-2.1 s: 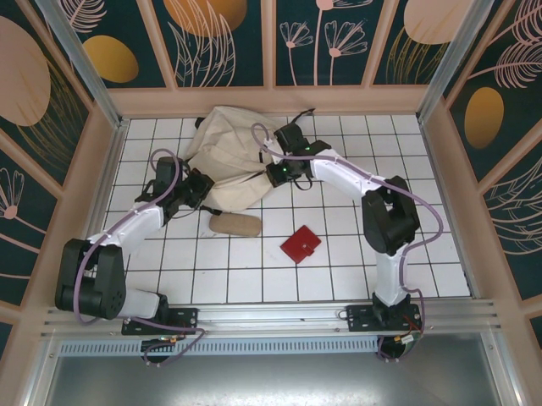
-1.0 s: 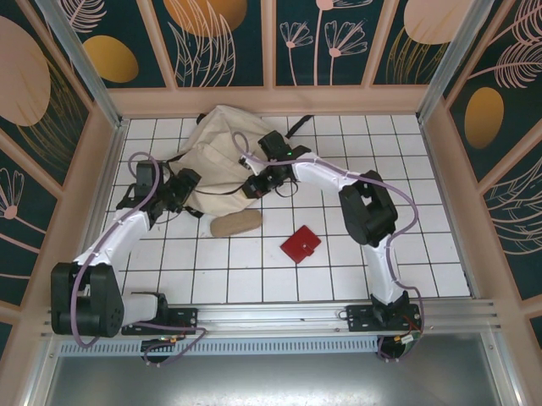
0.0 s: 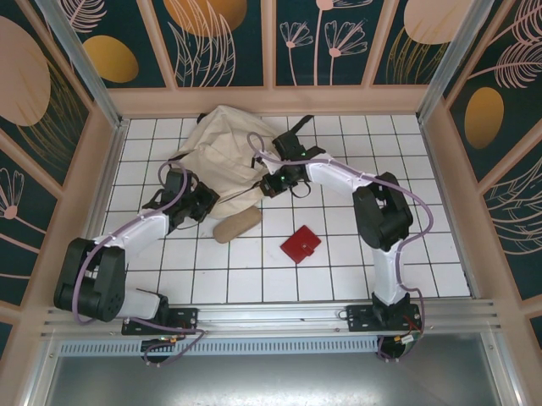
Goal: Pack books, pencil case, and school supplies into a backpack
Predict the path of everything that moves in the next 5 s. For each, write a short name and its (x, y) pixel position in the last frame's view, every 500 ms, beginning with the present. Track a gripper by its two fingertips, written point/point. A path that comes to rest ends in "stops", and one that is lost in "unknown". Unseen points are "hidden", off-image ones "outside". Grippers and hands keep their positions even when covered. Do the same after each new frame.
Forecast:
beige fabric backpack: (227, 162) (230, 161) (249, 160) (251, 161) stops
robot's left gripper: (207, 196)/(208, 196) (199, 197)/(206, 186) (193, 155)/(208, 144) (248, 138)/(262, 132) (261, 142)/(270, 139) (264, 144)/(271, 141) (266, 146)/(269, 144) (268, 146)/(271, 144) (257, 148)/(257, 148) (209, 146)/(209, 146) (201, 153)/(201, 153)
robot's right gripper: (265, 188)/(265, 188) (278, 177)/(278, 177) (301, 177)/(303, 177) (301, 140)/(314, 142) (291, 147)/(299, 151) (282, 144)/(288, 147) (283, 145)/(283, 145) (282, 146)/(282, 146) (287, 147)/(287, 147) (292, 149)/(292, 149) (289, 146)/(295, 148)

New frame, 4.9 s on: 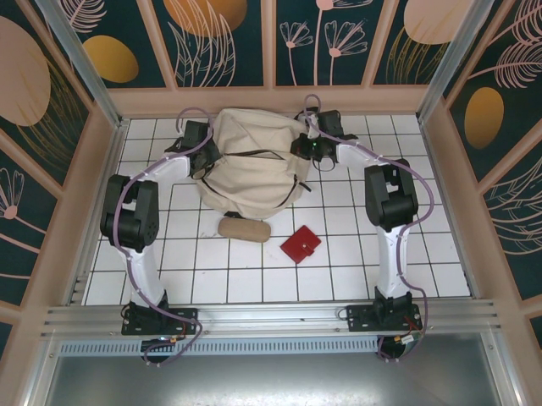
tan oblong pencil case: (244, 229) (244, 229) (244, 229) (241, 229) (235, 228) (234, 228) (234, 228) (234, 228) (234, 228) (239, 226) (269, 203)
robot's left gripper: (200, 153)/(201, 152) (190, 152)/(208, 141) (178, 147)/(203, 132) (171, 152)/(197, 137) (155, 158)/(180, 141) (155, 158)/(179, 141) (155, 158)/(180, 141) (156, 158)/(180, 141) (157, 159)/(181, 142) (160, 160)/(184, 143) (181, 154)/(207, 143)
robot's right gripper: (292, 148)/(292, 148) (299, 141)/(316, 144) (302, 203)/(325, 203) (257, 229)/(279, 218) (241, 232)/(257, 214) (235, 237)/(246, 220) (236, 237)/(248, 219) (235, 241)/(247, 221) (234, 239)/(245, 221) (237, 238)/(246, 223) (272, 211)/(284, 198)

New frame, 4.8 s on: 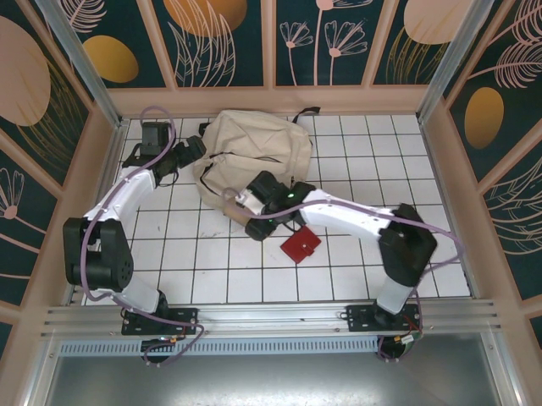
beige fabric backpack: (253, 163) (253, 163) (253, 163) (253, 163) (253, 163) (253, 163) (254, 166) (255, 168) (259, 174) stops
tan oblong pencil case: (249, 218) (299, 180) (307, 175) (310, 175) (309, 176) (309, 176) (304, 176) (300, 176) (299, 178) stops
robot's left gripper: (167, 160)/(191, 146) (204, 147)/(230, 143) (230, 139)/(254, 149) (237, 142)/(257, 157) (231, 146)/(249, 164) (223, 126)/(242, 138) (180, 158)/(203, 156) (206, 196)/(207, 195) (223, 219)/(235, 213) (228, 142)/(248, 138) (233, 141)/(250, 139)
robot's right gripper: (252, 228)/(262, 213) (297, 187)/(313, 181) (301, 185)/(317, 182) (304, 183)/(320, 181) (302, 183)/(318, 181) (302, 183)/(318, 181) (295, 184)/(311, 182) (292, 184)/(307, 182) (292, 185)/(308, 183) (292, 188)/(308, 186) (294, 193)/(309, 190)

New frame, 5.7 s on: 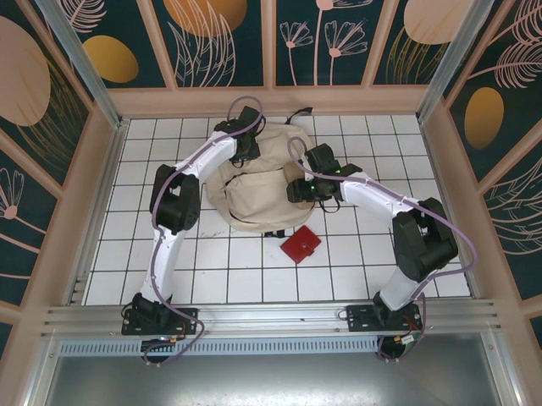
tan oblong pencil case: (299, 185) (299, 185) (299, 185) (297, 187) (286, 190) (277, 176) (272, 163) (270, 163) (269, 163) (267, 161) (264, 156)
robot's left gripper: (233, 152)/(241, 151) (236, 148)/(250, 147) (241, 153)/(254, 151) (245, 152)/(246, 152) (243, 138)/(243, 138) (242, 141)/(242, 141) stops
robot's right gripper: (292, 193)/(307, 191) (292, 193)/(307, 191) (292, 193)/(307, 191) (293, 193)/(308, 191) (282, 203)/(297, 198) (273, 182)/(288, 179) (262, 161)/(279, 166) (262, 173)/(275, 177) (264, 170)/(275, 174) (270, 169)/(275, 171) (257, 161)/(260, 162)

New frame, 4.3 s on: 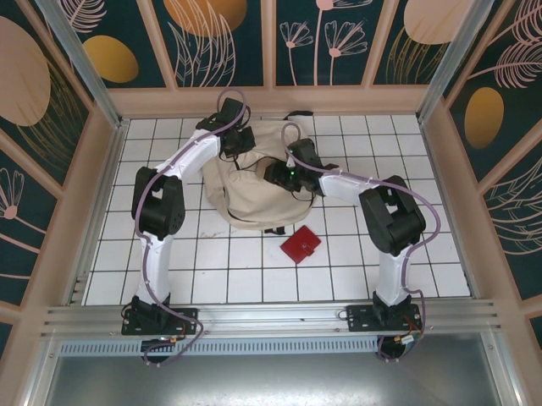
red wallet with snap: (301, 244) (301, 244) (301, 244) (301, 244) (301, 244) (301, 244) (304, 231) (309, 209) (307, 178) (293, 150) (285, 143)
robot's left gripper: (240, 143)/(240, 143) (240, 143)/(240, 143) (239, 143)/(240, 143) (240, 144)/(241, 144) (240, 145)/(240, 145) (240, 145)/(241, 145) (236, 146)/(243, 144) (225, 148)/(243, 141) (245, 160)/(265, 150) (260, 145)/(274, 136) (275, 140)/(281, 136)
robot's right gripper: (266, 174)/(275, 177) (260, 163)/(264, 165) (254, 159)/(256, 160) (285, 175)/(300, 180) (297, 218)/(313, 226) (307, 237)/(320, 245) (310, 236)/(311, 237) (322, 212)/(322, 212) (315, 158)/(315, 158) (304, 136)/(305, 136) (298, 132)/(298, 132)

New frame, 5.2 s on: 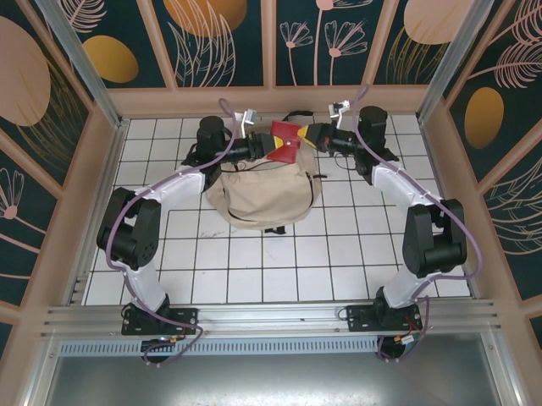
red wallet with snap: (284, 142) (285, 140) (283, 136) (285, 144) (283, 169) (273, 180) (269, 169) (261, 165) stops
robot's left gripper: (278, 136)/(279, 135) (279, 133)/(279, 132) (277, 129)/(278, 128) (272, 136)/(278, 126) (218, 147)/(237, 135) (211, 165)/(228, 155) (215, 186)/(228, 178) (220, 193)/(227, 188) (225, 197)/(229, 195) stops
robot's right gripper: (300, 130)/(300, 130) (297, 131)/(301, 138) (294, 135)/(295, 138) (293, 135)/(293, 136) (285, 172)/(286, 172) (281, 179)/(281, 180) (277, 168)/(277, 169) (263, 166)/(263, 166) (268, 165)/(268, 166) (266, 158)/(268, 166) (265, 171)/(267, 174)

